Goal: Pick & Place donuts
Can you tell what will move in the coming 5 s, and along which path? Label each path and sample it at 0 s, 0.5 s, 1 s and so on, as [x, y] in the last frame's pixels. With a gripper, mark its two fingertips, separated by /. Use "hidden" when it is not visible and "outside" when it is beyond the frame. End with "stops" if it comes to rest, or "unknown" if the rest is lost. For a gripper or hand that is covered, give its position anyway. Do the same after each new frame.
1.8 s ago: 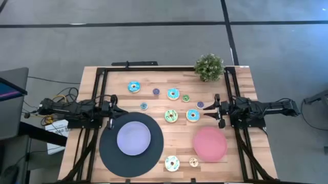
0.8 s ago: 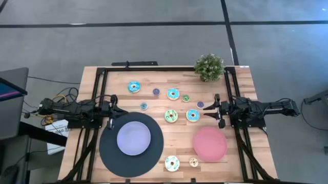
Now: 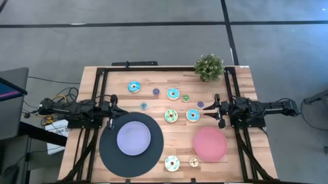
robot's left gripper: [128, 113]/[128, 113] [129, 106]/[129, 109] [124, 92]/[128, 100] [130, 87]/[135, 92] [143, 96]/[147, 101] [142, 99]/[149, 105] [141, 100]/[149, 107] [141, 101]/[149, 108] stops

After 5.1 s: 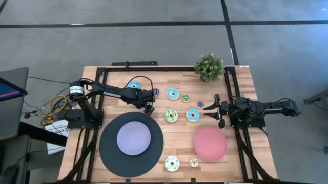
small light blue donut: [144, 106] [144, 106] hidden hidden hidden hidden hidden hidden hidden [126, 140] [126, 140]
robot's left gripper: [141, 103]/[148, 109] [141, 104]/[147, 108] [142, 104]/[147, 108] [143, 108]/[148, 113] [136, 124]/[140, 130] [123, 135]/[128, 141] [123, 135]/[128, 141] [122, 135]/[128, 142] [126, 128]/[133, 136] [143, 113]/[147, 124] [158, 121]/[157, 134]

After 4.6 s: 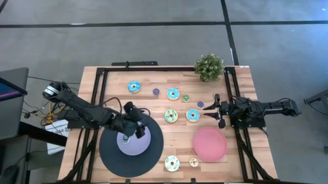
robot's left gripper: [145, 112]/[150, 123] [157, 120]/[157, 133] [154, 111]/[155, 122] [147, 103]/[149, 115] stops
robot's right gripper: [203, 114]/[203, 110] [203, 113]/[203, 109] [203, 104]/[203, 100] [192, 101]/[195, 96] [195, 108]/[196, 104] [194, 114]/[196, 107] [192, 114]/[193, 106] [191, 115]/[192, 107] stops

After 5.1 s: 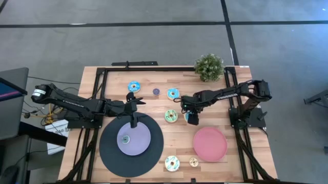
large blue sprinkled donut: [191, 116] [191, 118] [192, 118] [195, 120] [206, 131] [218, 143] stops
robot's left gripper: [146, 103]/[148, 115] [146, 104]/[148, 115] [146, 104]/[148, 115] [146, 104]/[148, 115] [146, 104]/[148, 115] [146, 104]/[148, 115] [146, 104]/[148, 115] [146, 104]/[148, 115] [146, 104]/[148, 115] [144, 98]/[148, 109] [146, 94]/[154, 103]
robot's right gripper: [190, 117]/[191, 110] [191, 117]/[192, 111] [191, 116]/[191, 113] [196, 120]/[197, 117] [213, 136]/[215, 133] [219, 142]/[222, 140] [219, 142]/[221, 140] [217, 144]/[223, 139] [218, 145]/[223, 139] [212, 126]/[217, 121] [211, 120]/[216, 115]

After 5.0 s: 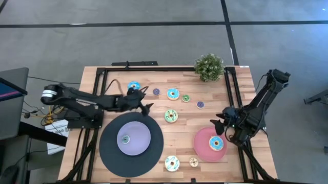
robot's left gripper: [146, 94]/[154, 103] [153, 89]/[161, 96] [152, 87]/[161, 93] [152, 90]/[160, 95] [153, 89]/[161, 95] [154, 91]/[160, 95] [153, 93]/[159, 97] [153, 91]/[160, 96] [155, 90]/[161, 95] stops

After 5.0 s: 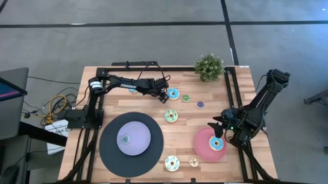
robot's left gripper: [157, 91]/[163, 95] [157, 91]/[163, 95] [158, 90]/[164, 94] [152, 100]/[157, 106] [134, 120]/[140, 126] [127, 126]/[133, 132] [130, 127]/[135, 132] [129, 127]/[136, 133] [131, 116]/[138, 121] [124, 88]/[132, 91] [128, 84]/[135, 86]

